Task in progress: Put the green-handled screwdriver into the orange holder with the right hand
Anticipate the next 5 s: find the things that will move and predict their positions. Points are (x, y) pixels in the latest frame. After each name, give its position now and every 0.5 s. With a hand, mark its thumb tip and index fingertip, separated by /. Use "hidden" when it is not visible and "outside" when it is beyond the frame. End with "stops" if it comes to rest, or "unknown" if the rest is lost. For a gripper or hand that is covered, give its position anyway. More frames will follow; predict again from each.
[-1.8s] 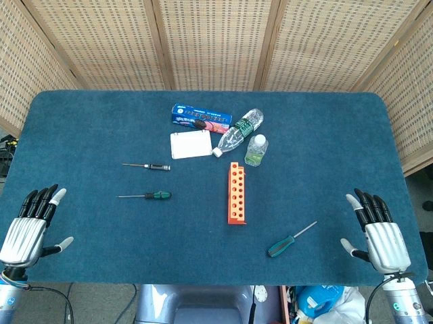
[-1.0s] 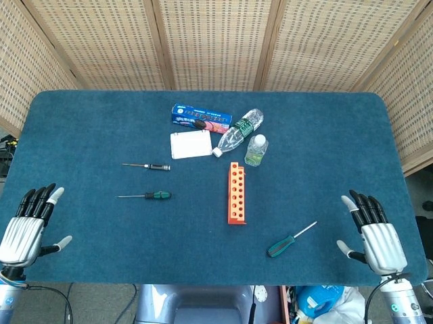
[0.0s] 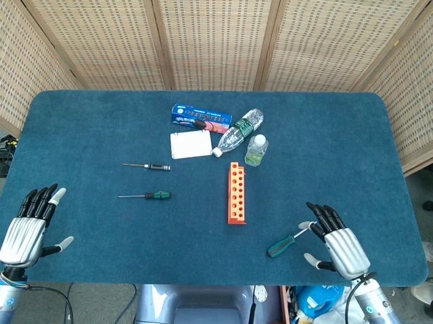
right robot hand: (304, 254)/(299, 227) (287, 258)/(281, 234) (273, 260)/(267, 241) (273, 260)/(267, 241) (275, 260)/(269, 242) (275, 260)/(270, 243) (276, 259)/(270, 242) (275, 259)/(271, 244) (276, 258)/(272, 244) (274, 257)/(272, 245) (273, 248)/(272, 235)

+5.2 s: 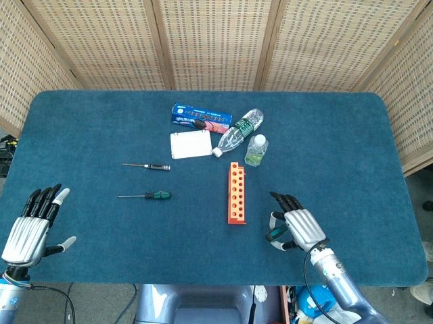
large green-handled screwdriver: (284, 229) (275, 207) (268, 197) (258, 192) (248, 193) (242, 185) (234, 183) (233, 182) (233, 183) (234, 181) (238, 178)
right robot hand: (272, 242)/(272, 228) (272, 215)/(275, 200) (266, 207)/(268, 191) (255, 202)/(258, 185) (246, 199)/(249, 184) (239, 192)/(242, 176) (230, 189)/(233, 174) (229, 189)/(233, 174) (230, 189)/(233, 174) (231, 186)/(235, 172) (235, 183)/(239, 168)

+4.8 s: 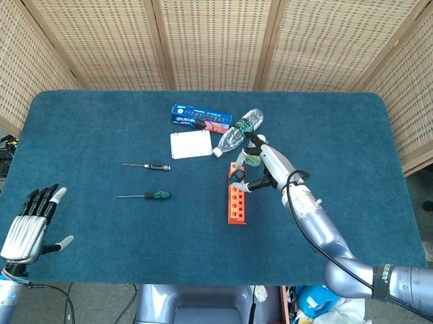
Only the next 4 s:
large green-handled screwdriver: (235, 178) (242, 178) (242, 181) (240, 183) (234, 187) (229, 192) stops
right robot hand: (233, 184)/(237, 169) (239, 183)/(243, 168) (240, 187)/(244, 172) (238, 189)/(242, 174) (230, 193)/(234, 179) (226, 198)/(229, 183) (227, 197)/(226, 176) (247, 192)/(246, 163) (306, 203)/(309, 161)

